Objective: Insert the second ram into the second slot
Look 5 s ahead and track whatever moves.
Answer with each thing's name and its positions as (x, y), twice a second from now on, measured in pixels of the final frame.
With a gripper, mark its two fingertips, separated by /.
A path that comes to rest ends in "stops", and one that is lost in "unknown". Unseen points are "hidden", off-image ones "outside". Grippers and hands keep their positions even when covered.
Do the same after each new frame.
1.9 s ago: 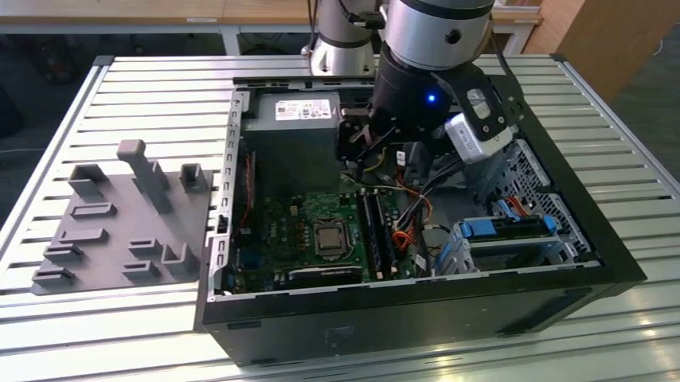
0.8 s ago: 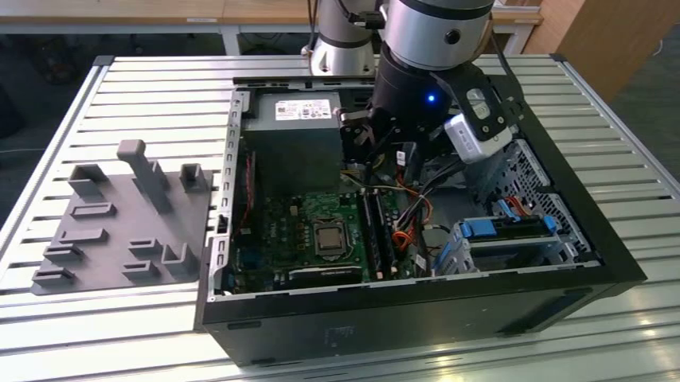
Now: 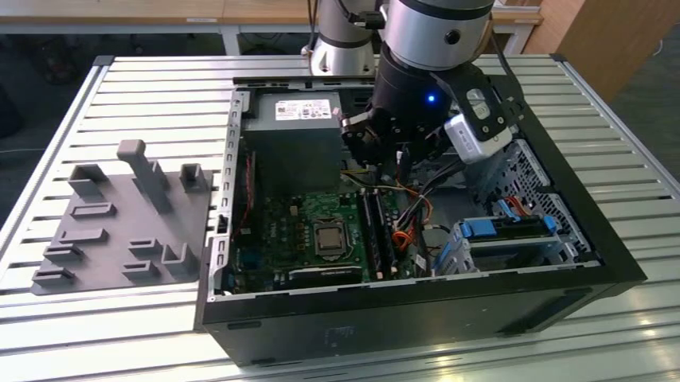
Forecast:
gripper: (404, 178)/(376, 180) (395, 179)/(385, 180) (390, 179)/(390, 179) (390, 180)/(390, 180) (390, 182)/(389, 182) (389, 183)/(389, 183) (389, 184)/(389, 185) (389, 186)/(388, 186) stops

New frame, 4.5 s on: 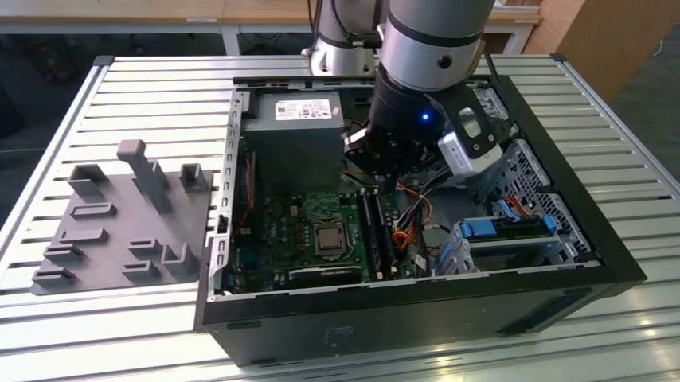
gripper: (388, 189)/(387, 189) (388, 190)/(387, 190) (387, 191)/(387, 191) (387, 192)/(387, 192) (387, 193)/(386, 193) (387, 194)/(386, 194) (386, 195)/(386, 195) (385, 202)/(384, 202) stops

